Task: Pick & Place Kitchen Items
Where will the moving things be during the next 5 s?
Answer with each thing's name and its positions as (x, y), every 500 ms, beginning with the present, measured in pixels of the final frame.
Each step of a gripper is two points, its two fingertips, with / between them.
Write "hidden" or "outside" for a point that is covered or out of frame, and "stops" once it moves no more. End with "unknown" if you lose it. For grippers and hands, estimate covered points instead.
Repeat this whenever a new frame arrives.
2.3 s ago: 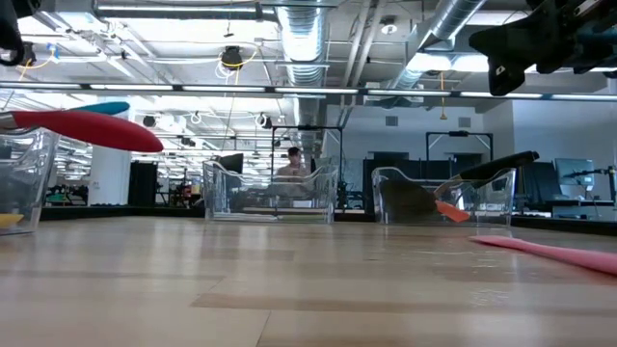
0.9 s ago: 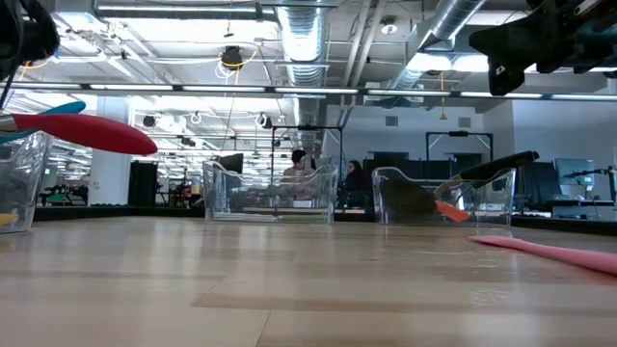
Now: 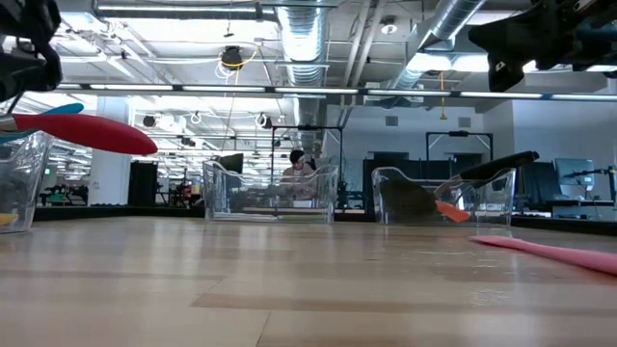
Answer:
robot's left gripper: outside (160, 17)/(160, 17) (256, 41)/(256, 40) (275, 81)/(275, 81) (284, 73)/(284, 73) (282, 65)/(282, 64) (322, 92)/(322, 92) (362, 127)/(362, 127) (394, 138)/(394, 138) (447, 190)/(447, 190) (448, 199)/(448, 198)
robot's right gripper: (469, 34)/(469, 35) (469, 24)/(469, 24) (470, 13)/(470, 13) (469, 15)/(469, 16) (448, 43)/(448, 43) (461, 84)/(461, 84) (472, 149)/(472, 149) (463, 158)/(463, 158) (502, 174)/(502, 174) (521, 207)/(521, 207) (508, 235)/(508, 235)

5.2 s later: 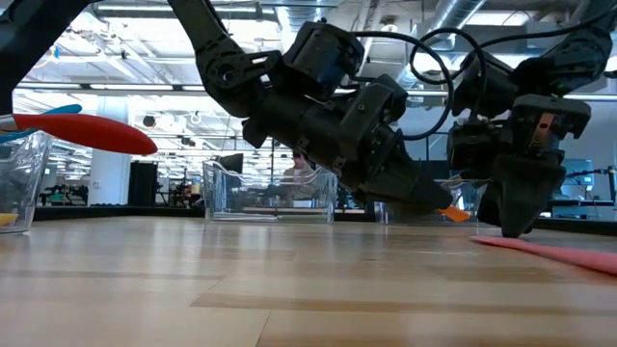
robot's left gripper: (447, 200)/(448, 199) (447, 200)/(447, 200) (447, 200)/(447, 200) (437, 198)/(439, 197) (440, 204)/(450, 194) (459, 203)/(459, 203) (445, 201)/(449, 209) (457, 220)/(467, 224) (465, 226)/(478, 212) (450, 198)/(459, 186) (380, 150)/(380, 149)
robot's right gripper: (510, 245)/(510, 245) (510, 233)/(510, 233) (511, 243)/(511, 243) (508, 243)/(508, 243) (510, 246)/(510, 246) (508, 246)/(508, 246) (507, 245)/(507, 245) (500, 241)/(500, 241) (499, 241)/(499, 241) (471, 214)/(471, 214) (547, 226)/(547, 226)

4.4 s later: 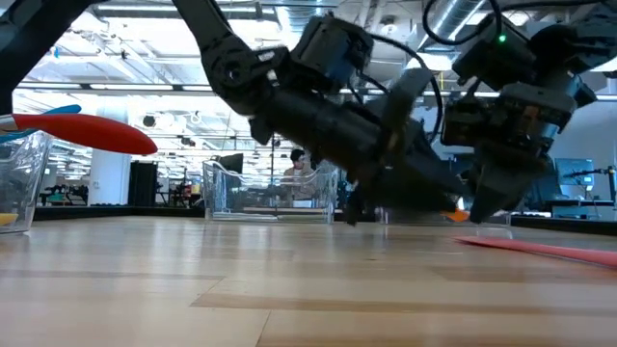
pink silicone spatula: (550, 251) (549, 251) (520, 252) (473, 254) (436, 256) (436, 256) (436, 256) (436, 256) (436, 256) (427, 253) (405, 244)
robot's left gripper: (457, 205)/(467, 193) (390, 168)/(392, 166) (346, 122)/(346, 121) (318, 190)/(318, 190) (342, 211)/(343, 210) (346, 197)/(346, 197) (354, 140)/(354, 139) (344, 84)/(344, 83) (332, 82)/(332, 81) stops
robot's right gripper: (472, 221)/(472, 221) (541, 210)/(541, 210) (526, 262)/(526, 262) (437, 251)/(437, 251) (377, 220)/(377, 220) (415, 228)/(415, 228) (442, 187)/(442, 187) (468, 230)/(468, 230) (518, 253)/(518, 253) (448, 282)/(448, 282) (432, 277)/(432, 277)

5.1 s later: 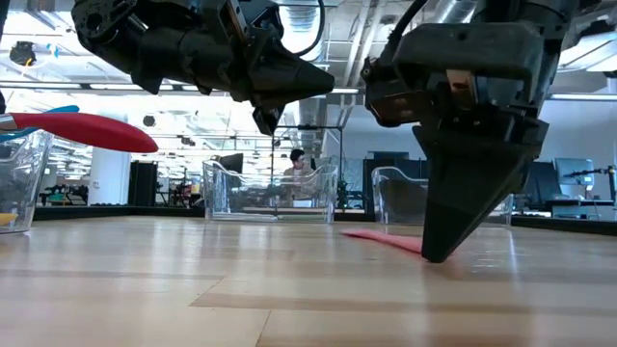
robot's left gripper: (332, 82)/(332, 81) (332, 83)/(332, 82) (331, 84)/(331, 84) (319, 107)/(319, 106) (319, 107)/(319, 106) (321, 118)/(321, 117) (324, 206)/(324, 206) (328, 199)/(328, 199) (324, 203)/(324, 203) stops
robot's right gripper: (433, 276)/(433, 276) (427, 204)/(427, 204) (444, 237)/(444, 237) (444, 242)/(444, 242) (439, 259)/(439, 259) (440, 259)/(440, 259) (435, 253)/(435, 253) (377, 207)/(377, 207) (355, 214)/(355, 214) (360, 243)/(360, 243) (369, 246)/(369, 246)

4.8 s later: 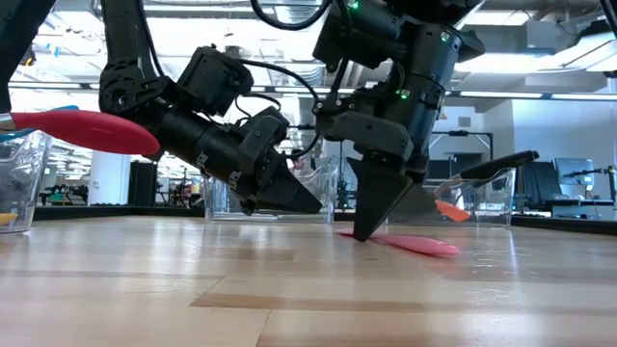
pink silicone spatula: (400, 242) (403, 242) (417, 241) (432, 239) (446, 238) stops
robot's left gripper: (320, 206)/(320, 206) (320, 206)/(320, 206) (320, 206)/(320, 206) (320, 206)/(320, 206) (328, 197)/(328, 196) (341, 183)/(342, 183) (339, 188)/(339, 188) (339, 188)/(339, 188) (358, 170)/(358, 170) (388, 204)/(388, 203) (377, 213)/(377, 213)
robot's right gripper: (365, 246)/(365, 246) (373, 247)/(373, 247) (381, 243)/(381, 243) (404, 234)/(404, 234) (401, 232)/(401, 232) (398, 182)/(398, 182) (404, 204)/(404, 204) (419, 173)/(419, 173) (424, 191)/(424, 191) (423, 198)/(423, 198) (423, 198)/(423, 198)

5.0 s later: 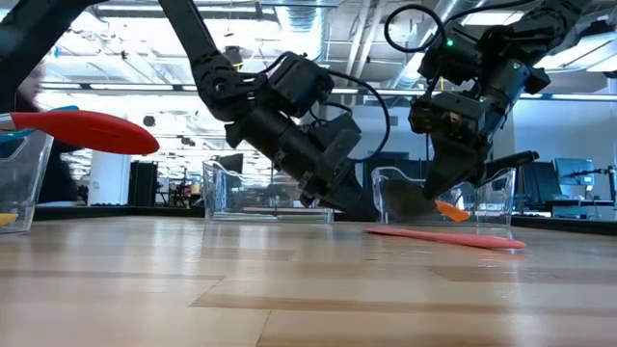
pink silicone spatula: (446, 238) (446, 238) (446, 238) (446, 238) (447, 238) (447, 238) (447, 238) (448, 238) (447, 237) (443, 236) (432, 192)
robot's left gripper: (377, 213)/(377, 213) (372, 221)/(372, 221) (375, 241)/(375, 241) (371, 247)/(371, 247) (368, 251)/(368, 251) (368, 253)/(368, 253) (368, 253)/(368, 253) (368, 253)/(368, 253) (368, 253)/(368, 253) (370, 251)/(370, 251) (356, 175)/(356, 175)
robot's right gripper: (423, 198)/(423, 198) (423, 198)/(423, 198) (420, 196)/(420, 196) (418, 193)/(418, 193) (418, 194)/(418, 194) (418, 194)/(418, 194) (416, 198)/(416, 198) (405, 217)/(412, 233) (392, 220)/(397, 235) (394, 226)/(394, 227) (391, 168)/(391, 168)

